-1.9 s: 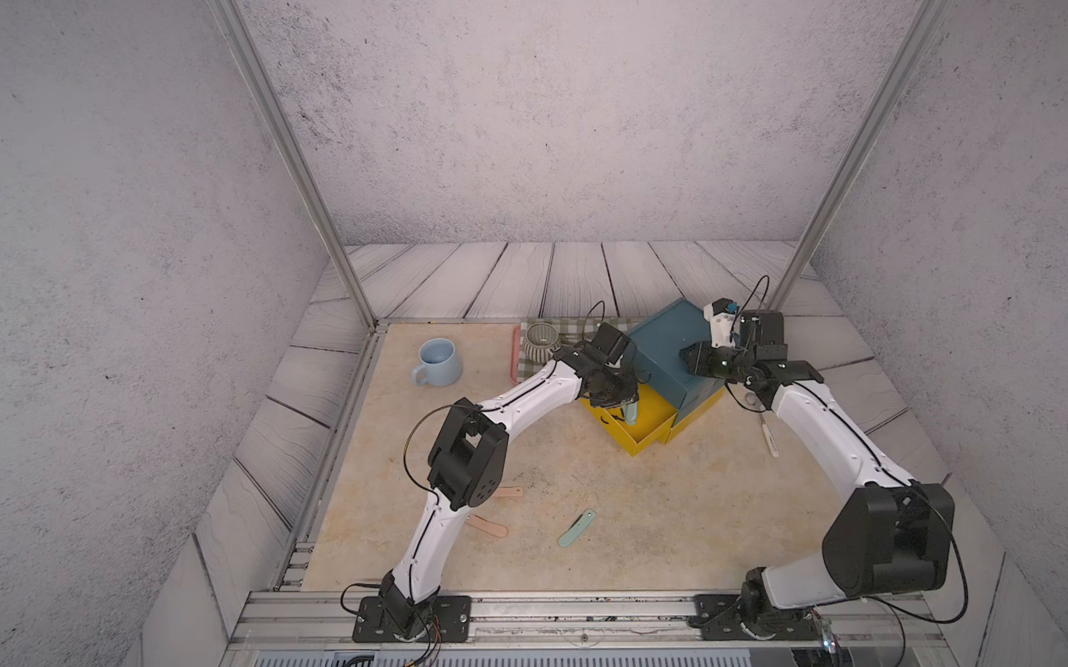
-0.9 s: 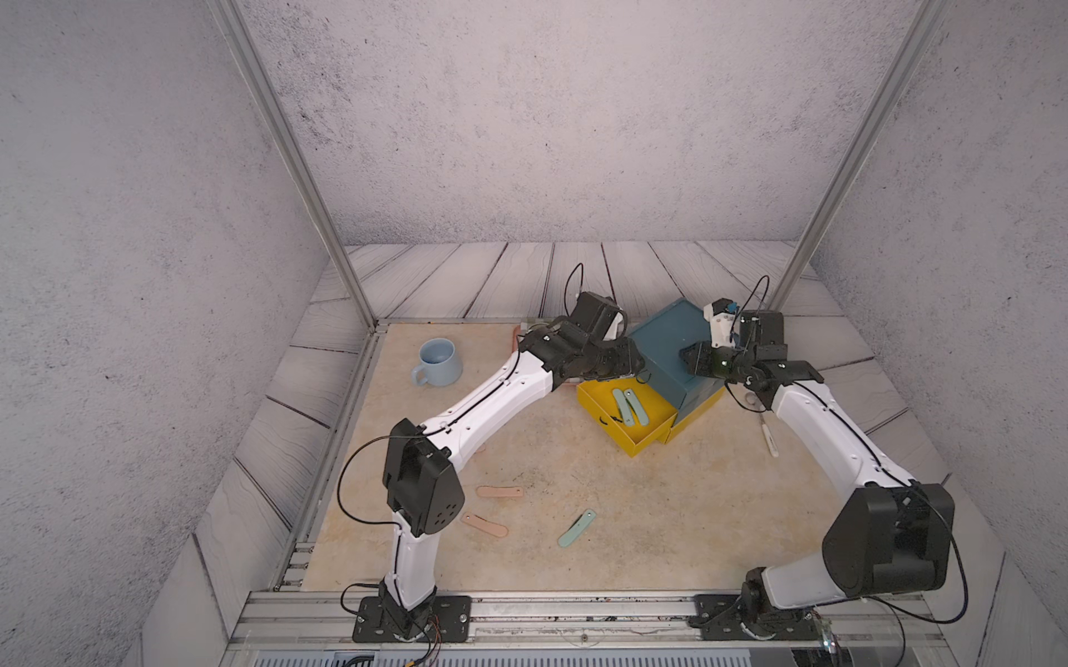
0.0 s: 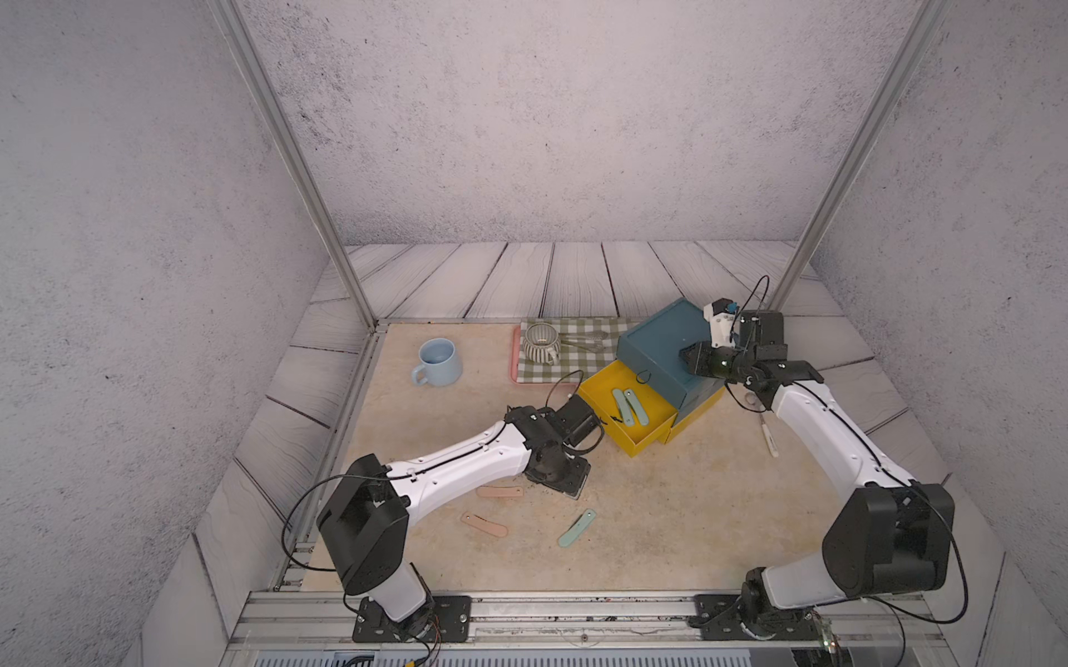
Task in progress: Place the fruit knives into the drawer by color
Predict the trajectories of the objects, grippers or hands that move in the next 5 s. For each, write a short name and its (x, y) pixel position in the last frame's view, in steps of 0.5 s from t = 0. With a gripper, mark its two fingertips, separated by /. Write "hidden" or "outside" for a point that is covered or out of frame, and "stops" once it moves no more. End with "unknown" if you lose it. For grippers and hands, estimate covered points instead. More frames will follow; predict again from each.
mint green fruit knife: (576, 529) (576, 529) (576, 529) (576, 529) (576, 529) (576, 527) (572, 524) (556, 514) (570, 466) (602, 422) (625, 404)
left gripper: (569, 495)/(584, 490) (570, 504)/(585, 504) (570, 513)/(585, 518) (571, 522)/(586, 532) (573, 523)/(583, 531) (573, 522)/(581, 529) (569, 519)/(577, 525) (552, 509)/(562, 514) (567, 462)/(577, 465) (598, 418)/(608, 416) (622, 400)/(632, 397)

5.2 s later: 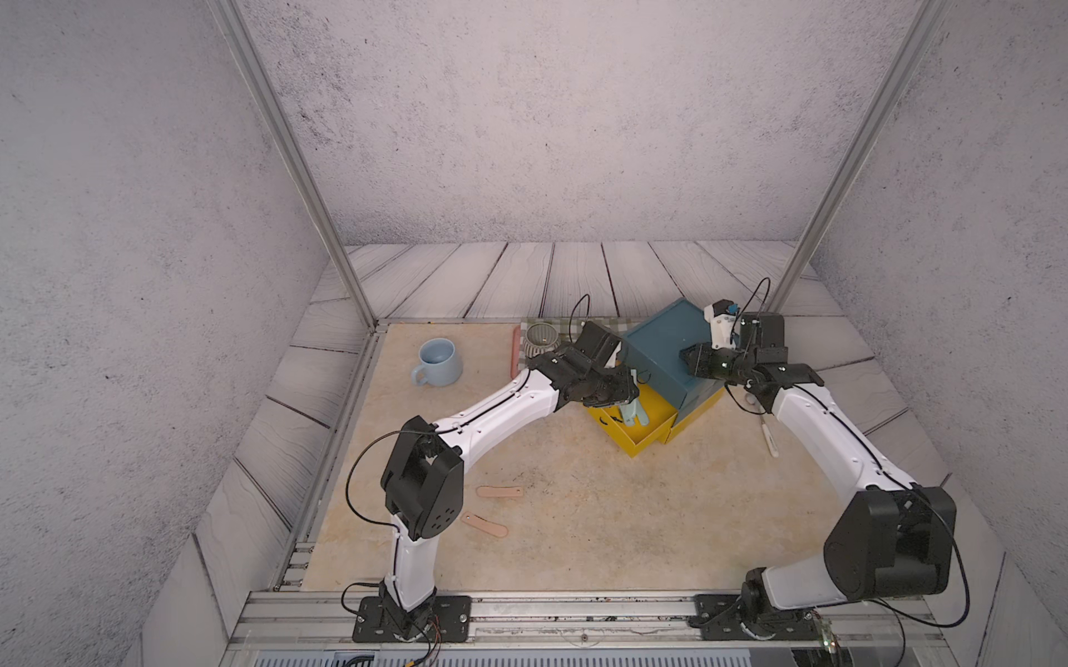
mint green fruit knife: (624, 407) (624, 407) (624, 407) (624, 407) (622, 409) (622, 409) (622, 409) (622, 409) (623, 408) (632, 401) (646, 391)
yellow drawer with loop handle: (627, 407) (627, 407) (627, 407) (627, 407) (627, 407) (627, 407) (627, 407) (627, 407) (628, 406) (638, 399) (653, 388)
left gripper: (626, 400)/(636, 397) (625, 401)/(635, 398) (623, 403)/(633, 399) (623, 403)/(634, 399) (621, 398)/(638, 388) (603, 389)/(618, 379) (582, 413)/(593, 404) (589, 422)/(596, 416) (600, 421)/(605, 416) (612, 412)/(617, 407) (625, 403)/(630, 398)

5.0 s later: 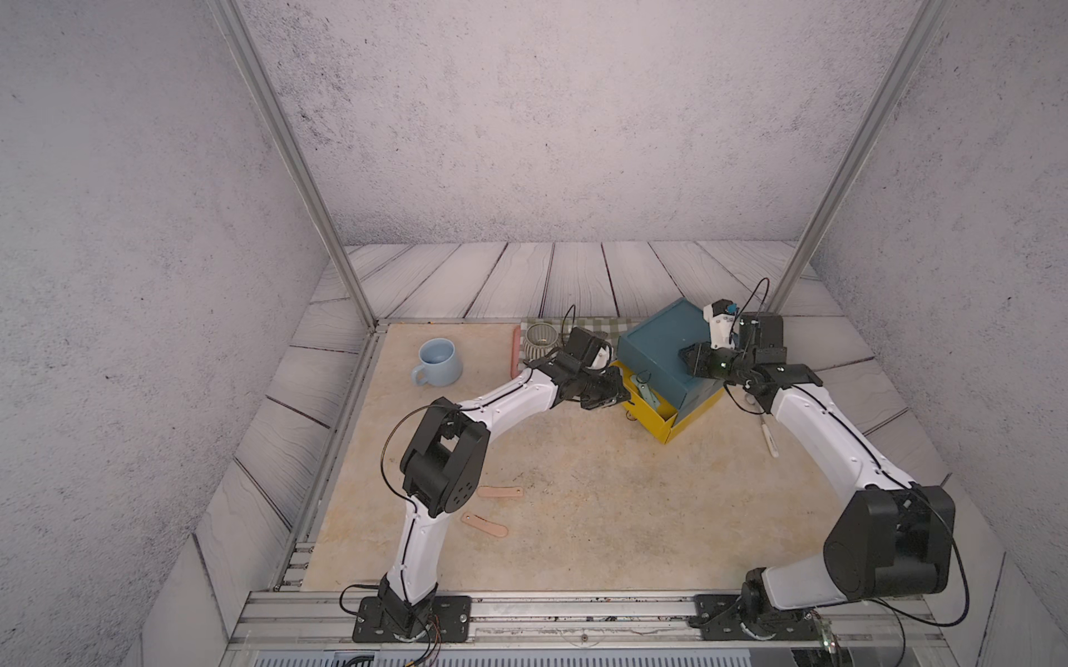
yellow drawer with loop handle: (659, 399) (659, 399) (659, 399) (659, 399) (659, 399) (659, 399) (659, 399) (659, 399) (659, 399) (655, 402) (640, 413)
left gripper: (626, 402)/(631, 397) (634, 397)/(639, 392) (639, 394)/(644, 389) (636, 392)/(642, 387) (622, 391)/(629, 384) (620, 424)/(628, 415) (626, 425)/(634, 415) (629, 423)/(636, 415) (632, 418)/(636, 415) (626, 421)/(629, 417) (609, 434)/(613, 430)

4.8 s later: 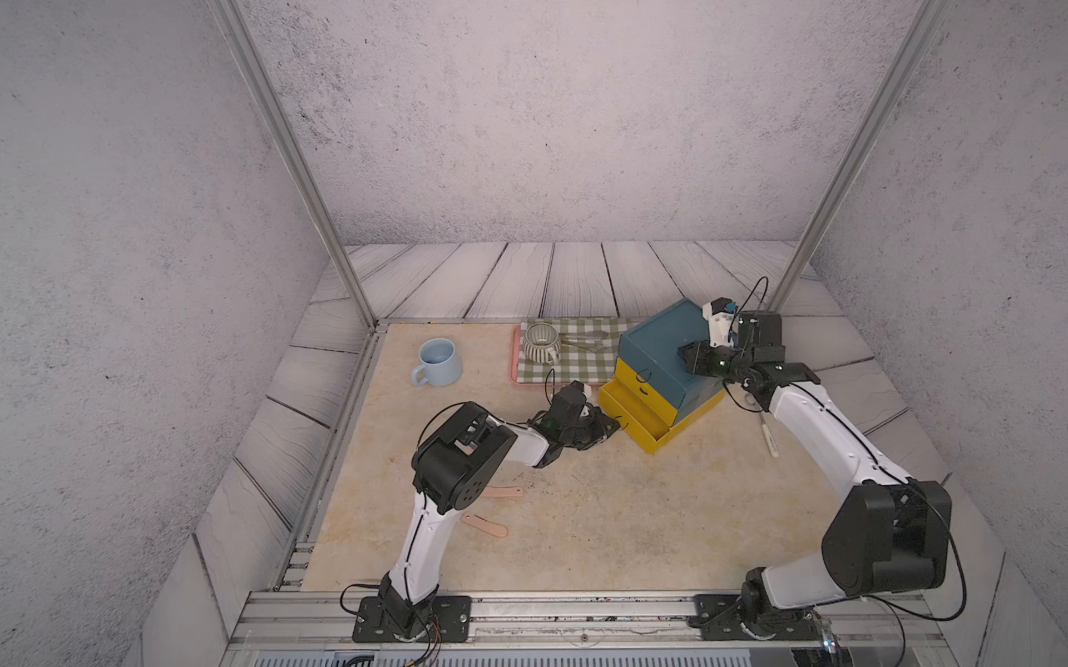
left gripper: (616, 429)/(619, 425) (601, 440)/(606, 435) (600, 431)/(607, 423) (575, 432)/(583, 421) (516, 449)/(523, 435) (472, 459)/(486, 452) (469, 444)/(486, 444) (450, 442)/(469, 441) (439, 444)/(458, 439) (445, 457)/(463, 451) (450, 461)/(469, 455)

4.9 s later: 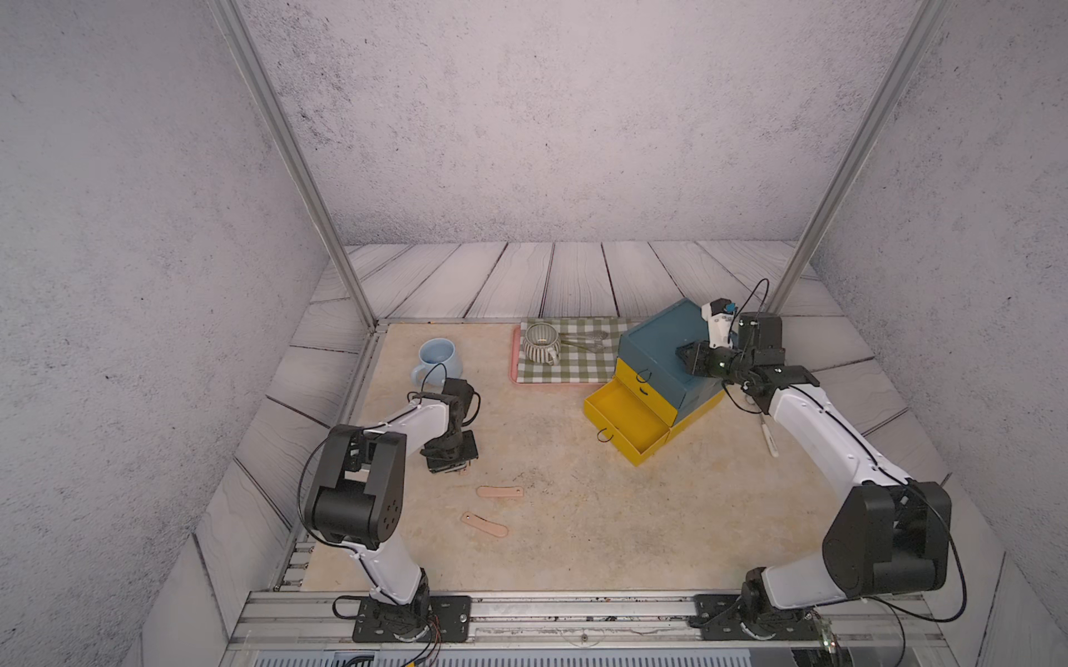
pink fruit knife: (462, 457) (466, 457) (466, 457) (466, 457) (466, 457) (470, 456) (509, 444) (577, 427) (612, 414) (622, 410) (624, 412)
left gripper: (451, 465)/(469, 459) (449, 445)/(467, 439) (457, 452)/(474, 449) (460, 455)/(471, 453) (461, 455)/(471, 454) (465, 454)/(475, 453) (503, 443)/(513, 440) (571, 426)/(581, 422) (607, 413)/(617, 408) (617, 409)/(627, 404) (618, 411)/(628, 406)

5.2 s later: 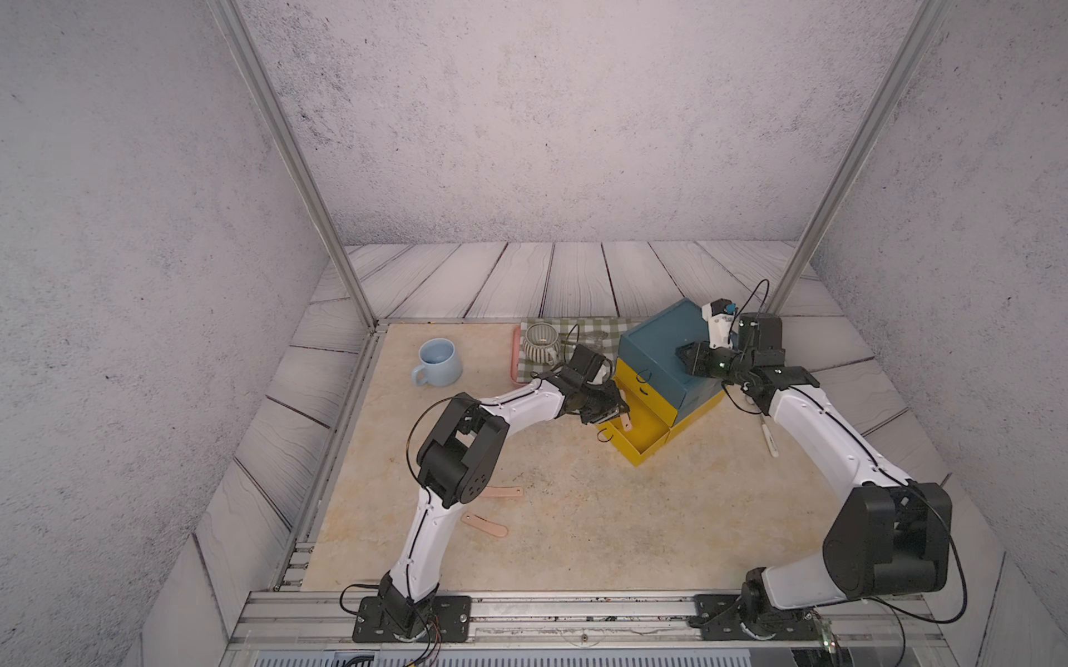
pink fruit knife: (499, 492) (499, 492) (499, 492) (499, 492) (499, 492) (499, 492) (499, 492) (499, 492) (497, 492) (507, 484) (541, 472)
left gripper: (617, 412)/(627, 407) (616, 415)/(632, 405) (612, 414)/(629, 404) (559, 419)/(576, 409) (496, 494)/(510, 480) (492, 500)/(506, 487) (492, 499)/(505, 485) (492, 499)/(504, 485) (492, 495)/(499, 487) (502, 487)/(509, 479) (534, 472)/(542, 465)

